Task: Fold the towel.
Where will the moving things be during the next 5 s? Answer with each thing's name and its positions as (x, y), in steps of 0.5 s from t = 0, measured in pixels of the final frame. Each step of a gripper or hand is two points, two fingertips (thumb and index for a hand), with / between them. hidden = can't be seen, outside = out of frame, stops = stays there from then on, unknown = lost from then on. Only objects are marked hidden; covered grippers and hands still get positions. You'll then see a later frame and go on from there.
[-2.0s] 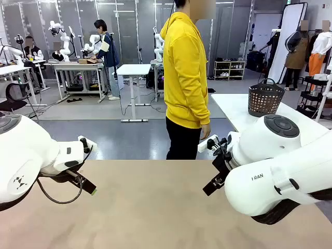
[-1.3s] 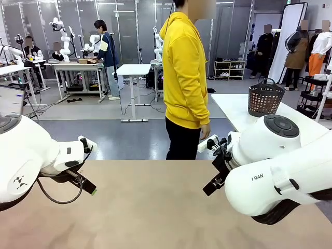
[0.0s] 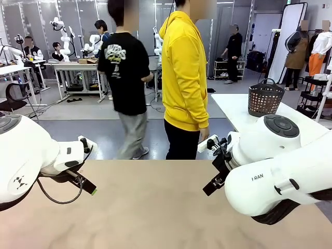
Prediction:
black perforated basket: (266, 100) (266, 100) (266, 100) (266, 100) (266, 100) (266, 100) (266, 100) (266, 100) (265, 100) (265, 99) (257, 98)
pink towel: (265, 104) (265, 104) hidden hidden (265, 104) (265, 104) (265, 104) (265, 104) (264, 104) (264, 103) (258, 102)
hand on the left: (207, 138)/(200, 142) (209, 139)/(202, 143) (208, 139)/(201, 144) (208, 137)/(200, 142) (207, 135)/(200, 140) (208, 133)/(200, 138) (215, 125)/(208, 130) (231, 108)/(227, 113) (246, 94)/(246, 99) (258, 94)/(263, 101) (249, 96)/(254, 107)
robot's left gripper: (94, 192)/(78, 181) (94, 191)/(78, 179) (81, 176)/(67, 167) (52, 164)/(45, 164) (11, 169)/(19, 181) outside outside stops
robot's right gripper: (224, 179)/(207, 192) (225, 178)/(208, 191) (236, 163)/(221, 173) (259, 166)/(250, 165) (293, 178)/(296, 163) (312, 185)/(319, 167) (316, 187)/(324, 169) stops

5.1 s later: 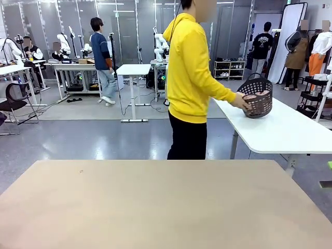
black perforated basket: (255, 98) (235, 113) (213, 121) (201, 125) (217, 138) (239, 148) (244, 149) (245, 150) (247, 150) (250, 152) (250, 152)
pink towel: (256, 102) (235, 118) (213, 123) (201, 128) (217, 140) (237, 147) (241, 154) (234, 133) (224, 92) (183, 137) (171, 186)
hand on the left: (246, 96)/(252, 108) (218, 105)/(221, 117) (192, 110)/(196, 123) (178, 112)/(181, 126) (192, 115)/(193, 130) (222, 119)/(230, 124) (236, 136)/(246, 137) (222, 116)/(225, 122) (196, 66)/(191, 78) (148, 110)/(145, 118) (151, 157)/(145, 162)
hand on the right: outside (202, 119)/(198, 123) (204, 105)/(209, 107) (197, 107)/(203, 109) (220, 117)/(228, 117) (249, 126)/(256, 123) (256, 130)/(262, 126) (256, 129)/(263, 127) (255, 124)/(267, 127) (256, 125)/(270, 128) (236, 114)/(245, 119)
robot's right gripper: (319, 185)/(328, 167) outside stops

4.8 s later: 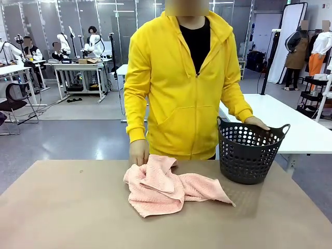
pink towel: (171, 187) (171, 185) (170, 179) (169, 173) (166, 169) (162, 165) stops
hand on the left: (146, 161)/(141, 166) (157, 151)/(152, 157) (162, 135)/(158, 144) (167, 118)/(163, 131) (141, 125)/(140, 135) (114, 131)/(116, 139) (100, 134)/(103, 140) (94, 134)/(97, 141) (88, 135)/(91, 141) (86, 135)/(90, 141) (87, 134)/(93, 141)
hand on the right: (256, 125)/(269, 130) (207, 99)/(210, 103) (187, 108)/(188, 116) (167, 118)/(166, 130) (171, 116)/(170, 126) (175, 115)/(174, 122) (184, 118)/(183, 124) (197, 125)/(195, 130) (209, 131)/(207, 137) (216, 134)/(214, 139) (219, 134)/(218, 139)

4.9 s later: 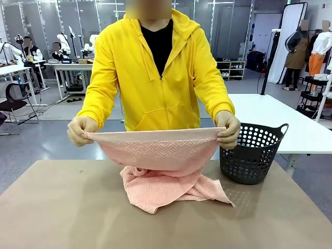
pink towel: (159, 165) (161, 165) (162, 163) (161, 161) (161, 160) (161, 159) stops
hand on the left: (87, 135)/(93, 142) (88, 132)/(94, 138) (89, 128)/(94, 135) (86, 125)/(90, 132) (86, 123)/(90, 130) (87, 122)/(91, 129) (88, 120)/(92, 126) (88, 118)/(92, 125) (88, 116)/(92, 123) (88, 116)/(92, 123) (87, 119)/(91, 126)
hand on the right: (218, 134)/(217, 140) (221, 134)/(221, 139) (224, 132)/(225, 137) (224, 126)/(226, 131) (224, 125)/(227, 130) (225, 123)/(228, 129) (225, 121)/(228, 127) stops
robot's left gripper: outside outside outside outside/(1, 132) outside (21, 119)/(34, 92) (58, 100)/(67, 74) (85, 106)/(95, 84) (100, 116)/(108, 97) (106, 124)/(113, 107) (111, 135)/(117, 119)
robot's right gripper: outside outside outside (318, 163)/(331, 185) (320, 160)/outside (287, 109)/(298, 141) (237, 78)/(245, 108) (220, 86)/(226, 107) (213, 97)/(217, 116) (211, 107)/(213, 125) (210, 118)/(212, 134)

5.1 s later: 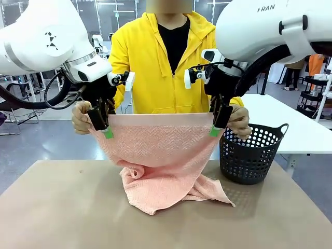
pink towel: (161, 158) (161, 158) (161, 157) (161, 157) (160, 157) (160, 157) (161, 155) (157, 150) (153, 157) (152, 162) (154, 160)
hand on the left: (87, 119)/(91, 126) (87, 118)/(91, 125) (87, 118)/(91, 125) (87, 118)/(91, 126) (104, 141)/(105, 148) (121, 163)/(119, 171) (126, 164)/(122, 171) (106, 157)/(99, 167) outside outside outside
hand on the right: (225, 120)/(227, 125) (225, 120)/(226, 125) (224, 121)/(225, 127) (223, 122)/(224, 129) (208, 140)/(207, 146) (193, 157)/(190, 164) (190, 159)/(187, 166) (185, 124)/(179, 130) outside outside outside
robot's left gripper: (111, 137)/(117, 121) (112, 138)/(116, 128) (114, 134)/(115, 132) stops
robot's right gripper: (210, 119)/(212, 135) (207, 133)/(207, 135) (203, 133)/(204, 137) stops

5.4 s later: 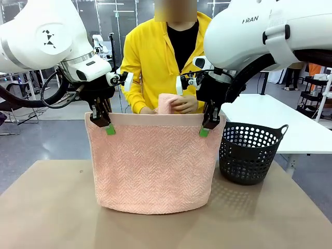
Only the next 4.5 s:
pink towel: (155, 158) (156, 152) (156, 146) (156, 144) (156, 145) (156, 150) (155, 152) (155, 153) (156, 153) (156, 150)
hand on the left: (158, 113)/(155, 119) (138, 104)/(134, 111) (125, 96)/(122, 102) (120, 91)/(116, 97) (100, 97)/(98, 104) (89, 108)/(84, 115) (90, 113)/(87, 119) (92, 114)/(90, 120) (91, 113)/(90, 120) (90, 109)/(90, 116)
hand on the right: (172, 102)/(174, 108) (183, 102)/(184, 107) (190, 99)/(190, 104) (194, 90)/(195, 98) (199, 93)/(198, 103) (217, 108)/(220, 117) (220, 114)/(222, 122) (220, 116)/(220, 123) (221, 116)/(222, 123) (223, 112)/(223, 119)
robot's left gripper: (113, 133)/(113, 133) (113, 133)/(113, 133) (113, 133)/(113, 133) (113, 133)/(113, 133) (113, 133)/(113, 133) (113, 133)/(113, 133) (113, 133)/(113, 133) (113, 133)/(114, 133) (113, 134)/(114, 131) (107, 129)/(113, 114)
robot's right gripper: (202, 135)/(202, 136) (202, 135)/(202, 136) (202, 135)/(202, 136) (202, 135)/(202, 136) (202, 135)/(202, 136) (202, 135)/(202, 136) (202, 135)/(202, 136) (202, 135)/(202, 136) (202, 131)/(203, 138) (203, 121)/(204, 131)

